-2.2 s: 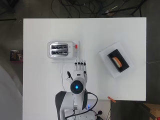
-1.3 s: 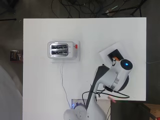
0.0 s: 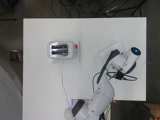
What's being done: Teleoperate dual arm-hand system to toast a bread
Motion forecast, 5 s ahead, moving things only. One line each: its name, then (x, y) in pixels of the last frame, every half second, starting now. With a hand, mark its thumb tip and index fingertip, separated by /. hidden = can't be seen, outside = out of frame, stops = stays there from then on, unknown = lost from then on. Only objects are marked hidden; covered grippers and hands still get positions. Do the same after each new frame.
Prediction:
slice of bread: hidden hidden (116, 60) (105, 54) (80, 46) (61, 40) (61, 44) (60, 47) (57, 47) (56, 47) hidden
five-fingered robot hand: (114, 64)/(120, 60) (115, 64)/(120, 61) (115, 62)/(119, 59) (104, 56)/(107, 53) (80, 48)/(82, 43) (61, 42)/(61, 37) (60, 46)/(60, 41) (59, 49)/(59, 44) (57, 49)/(56, 44) (53, 49)/(51, 41) (56, 45)/(57, 32)

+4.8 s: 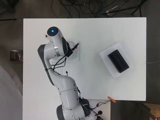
five-fingered robot hand: (51, 47)/(46, 36) (65, 43)/(72, 31) (77, 45)/(86, 36) (77, 44)/(85, 35) (76, 45)/(83, 38) (75, 47)/(82, 39) (74, 45)/(81, 36) (74, 41)/(82, 32) (76, 49)/(84, 40) (74, 44)/(83, 34) (74, 42)/(83, 32)

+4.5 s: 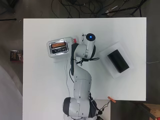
five-fingered robot hand: (74, 44)/(83, 34) (74, 42)/(83, 32) (75, 41)/(83, 31) (74, 40)/(81, 30) (74, 41)/(82, 35) (74, 44)/(82, 37) (73, 43)/(81, 34) (74, 41)/(82, 32) (76, 44)/(83, 35) (74, 41)/(81, 31) (74, 40)/(80, 32)

